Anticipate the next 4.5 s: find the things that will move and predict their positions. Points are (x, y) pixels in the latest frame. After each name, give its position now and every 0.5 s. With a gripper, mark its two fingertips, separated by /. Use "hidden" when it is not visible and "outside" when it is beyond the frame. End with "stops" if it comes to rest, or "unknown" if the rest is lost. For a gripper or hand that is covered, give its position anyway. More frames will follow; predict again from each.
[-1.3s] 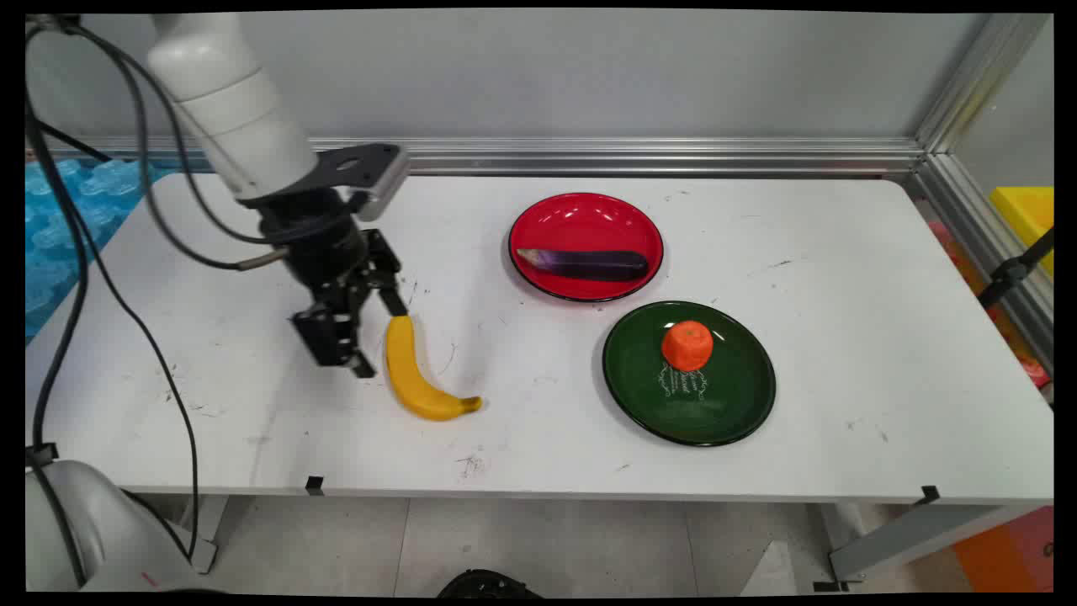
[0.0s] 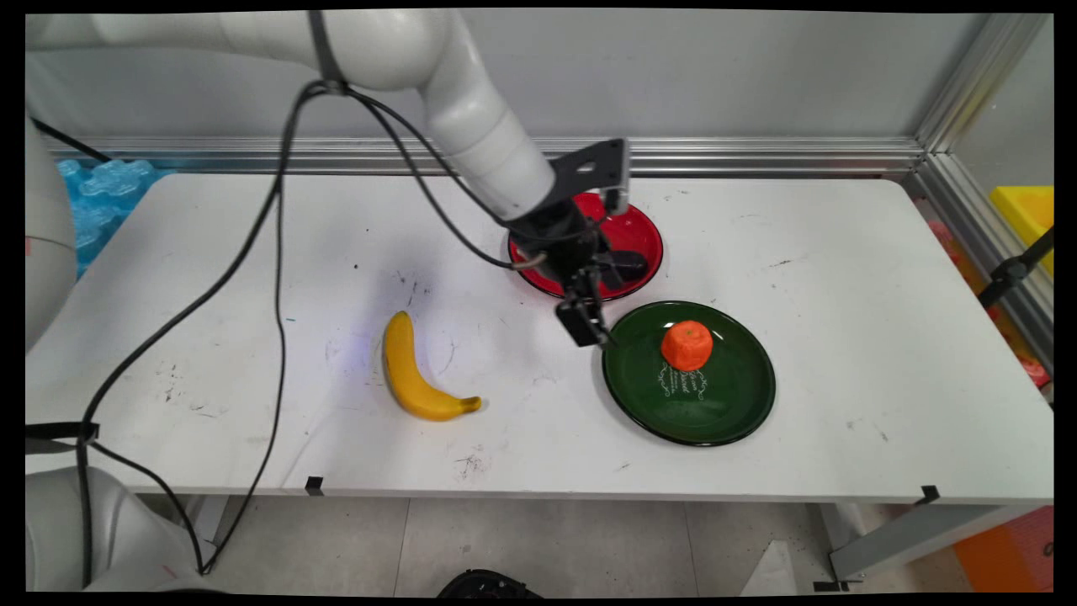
orange fruit: (687, 345) (687, 345) (687, 345) (687, 346) (690, 350) (689, 338) (667, 293) (625, 242) (598, 221) (584, 210)
robot gripper: (602, 342)/(612, 284) (631, 351)/(639, 295) (660, 359)/(666, 305) (681, 366)/(684, 315) (686, 369)/(687, 326) (687, 356)/(687, 318) (665, 310)/(666, 274) (624, 259)/(626, 224) (597, 238)/(600, 205) (582, 227)/(586, 195)

